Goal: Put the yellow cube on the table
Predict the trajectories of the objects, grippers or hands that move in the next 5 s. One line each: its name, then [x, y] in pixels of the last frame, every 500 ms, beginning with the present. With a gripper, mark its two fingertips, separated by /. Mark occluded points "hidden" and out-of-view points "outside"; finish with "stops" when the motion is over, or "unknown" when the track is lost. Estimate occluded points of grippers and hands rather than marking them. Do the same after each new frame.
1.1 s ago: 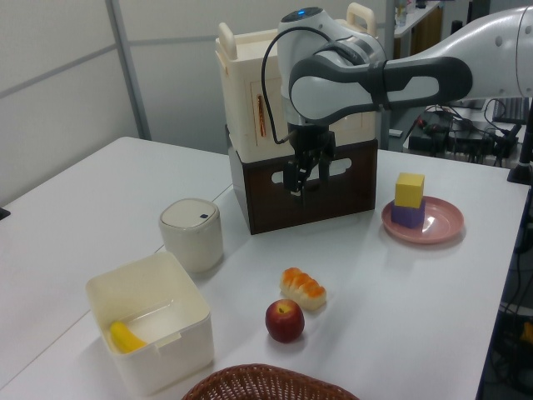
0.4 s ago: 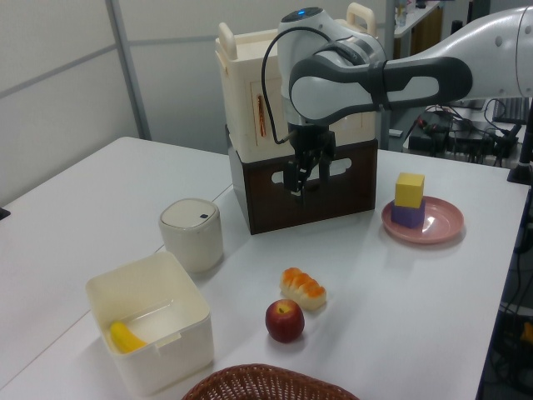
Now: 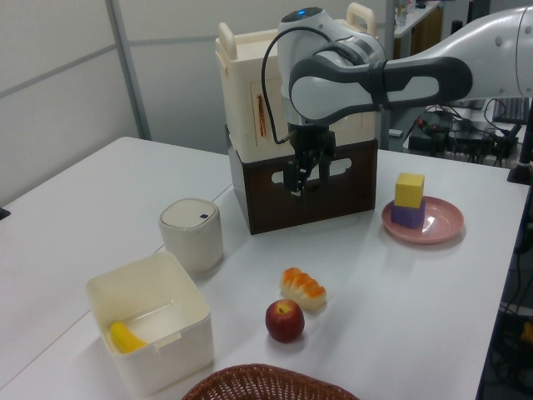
gripper: [324, 180]/[302, 202] [325, 179]/[302, 201] [325, 179]/[303, 201] [330, 187]/[309, 210] [337, 191]/[316, 216] [337, 185]/[315, 210] [338, 184]/[316, 208] [340, 176]/[317, 199] [343, 172]/[322, 195] [358, 152]/[338, 174] [389, 136]/[372, 157]

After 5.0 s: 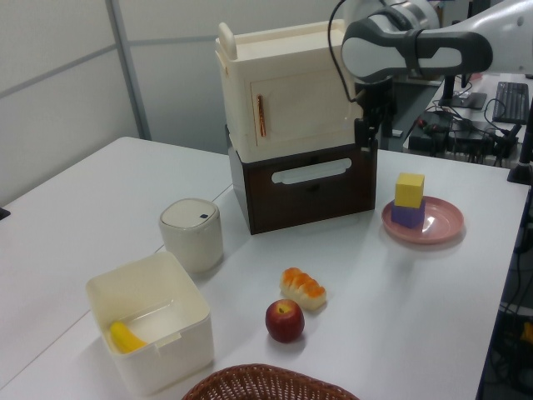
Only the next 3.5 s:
yellow cube: [409, 190] [409, 190] [409, 190] [409, 190] [407, 188] [401, 184] [369, 191] [312, 254]
gripper: [387, 137]/[370, 158] [420, 137]/[406, 156] [429, 152]/[416, 170] [422, 169]/[410, 187] [420, 175]/[410, 190] [408, 175]/[400, 184] [379, 181]/[369, 191] [351, 194]/[331, 212]

